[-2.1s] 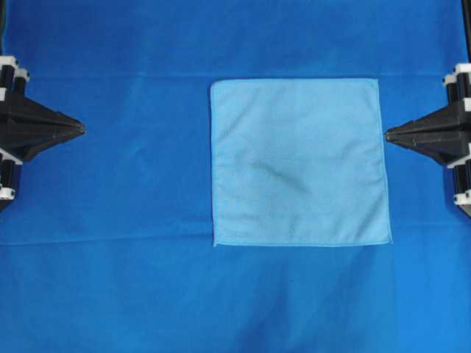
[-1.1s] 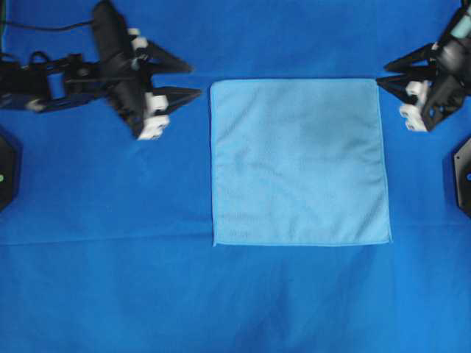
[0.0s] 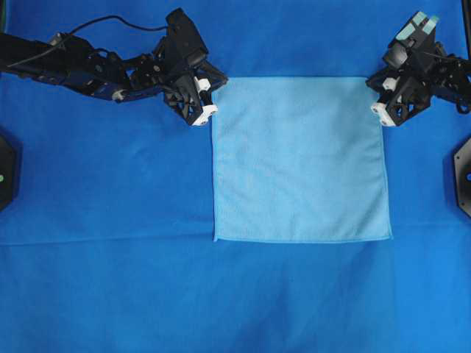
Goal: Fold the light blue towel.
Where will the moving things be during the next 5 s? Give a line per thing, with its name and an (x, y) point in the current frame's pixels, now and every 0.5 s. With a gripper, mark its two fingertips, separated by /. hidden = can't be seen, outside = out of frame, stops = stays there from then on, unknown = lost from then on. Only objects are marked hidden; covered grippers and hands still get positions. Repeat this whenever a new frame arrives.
light blue towel: (300, 160) (300, 157) (300, 163) (300, 178) (300, 192) (301, 197) (301, 199) (301, 199) (301, 199) (301, 199) (301, 192)
robot's left gripper: (225, 80)/(227, 84) (226, 76)/(227, 79) (226, 77)/(227, 80) (224, 135)/(224, 138) (229, 209)/(229, 213) (229, 233)/(228, 236) (228, 231)/(227, 236) (228, 203)/(220, 245) (227, 142)/(228, 180) (231, 148)/(233, 180) (229, 172)/(230, 176)
robot's right gripper: (366, 86)/(374, 76) (369, 81)/(377, 72) (371, 80)/(379, 70) (367, 136)/(373, 124) (378, 198)/(381, 186) (384, 230)/(386, 218) (378, 235)/(379, 221) (380, 243)/(384, 205) (380, 169)/(397, 134) (371, 178)/(386, 144) (367, 174)/(372, 161)

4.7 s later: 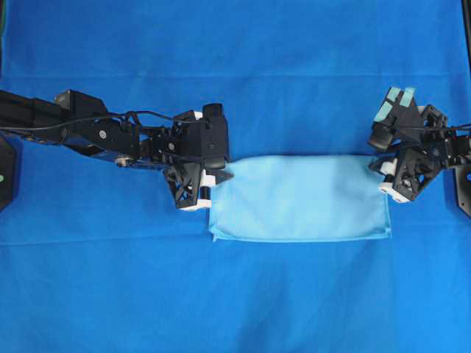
light blue towel: (301, 199) (301, 187) (300, 175) (303, 166) (318, 152) (319, 138) (324, 142) (328, 145) (333, 148) (298, 153) (291, 156)
robot's left gripper: (230, 162)/(231, 176) (230, 172)/(230, 176) (230, 151)/(230, 156) (231, 143)/(231, 148) (254, 175)/(253, 180) (307, 198)/(306, 204) (325, 201)/(324, 206) (375, 207)/(375, 212) (322, 216)/(322, 221) (282, 221)/(282, 225) (280, 216)/(280, 255)
robot's right gripper: (368, 178)/(382, 147) (367, 173)/(372, 161) (377, 155)/(382, 142) (387, 153)/(392, 139) (381, 96)/(390, 83) (336, 46)/(344, 32) (319, 34)/(328, 20) (364, 38)/(374, 24) (312, 60)/(319, 47) (270, 68)/(276, 55) (261, 80)/(278, 41)

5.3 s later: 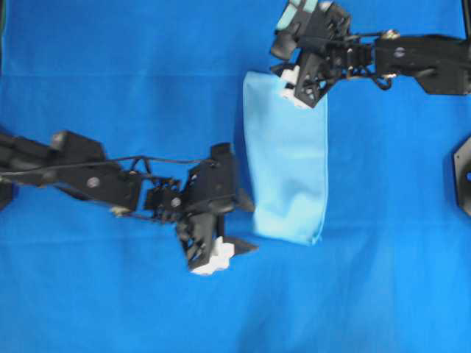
light blue towel: (286, 157) (283, 159) (283, 159) (283, 159) (283, 159) (283, 158) (282, 154) (282, 153) (282, 137) (280, 132) (280, 157)
robot's left gripper: (256, 209)/(258, 251) (225, 183)/(225, 227) (207, 157)/(205, 202) (210, 153)/(209, 198) (243, 90)/(251, 132) (250, 65)/(263, 99) (253, 75)/(258, 85) (255, 78)/(256, 82) (253, 59)/(255, 63) (260, 56)/(261, 60) (252, 130)/(252, 135)
robot's right gripper: (267, 77)/(284, 38) (317, 104)/(333, 61) (361, 153)/(366, 108) (359, 154)/(364, 109) (342, 109)/(358, 69) (312, 94)/(327, 60) (307, 87)/(315, 71) (311, 88)/(317, 75) (312, 67)/(319, 54) (317, 60)/(325, 46) (322, 119)/(327, 104)

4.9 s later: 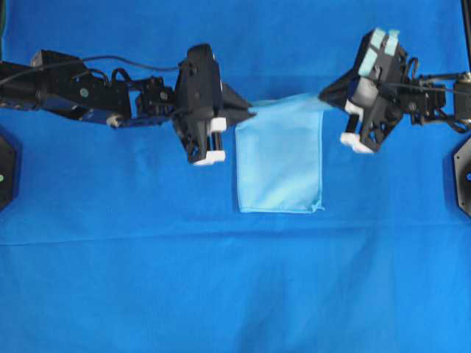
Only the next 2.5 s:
light blue towel: (280, 154) (279, 168) (277, 173) stops
robot's left gripper: (253, 113)/(253, 118) (248, 174)/(248, 179) (246, 200)/(246, 204) (247, 184)/(243, 218) (238, 174)/(234, 208) (198, 161)/(193, 198)
robot's right gripper: (323, 105)/(328, 89) (321, 168)/(324, 153) (316, 192)/(318, 177) (312, 209)/(319, 169) (325, 191)/(333, 149) (377, 165)/(384, 119)

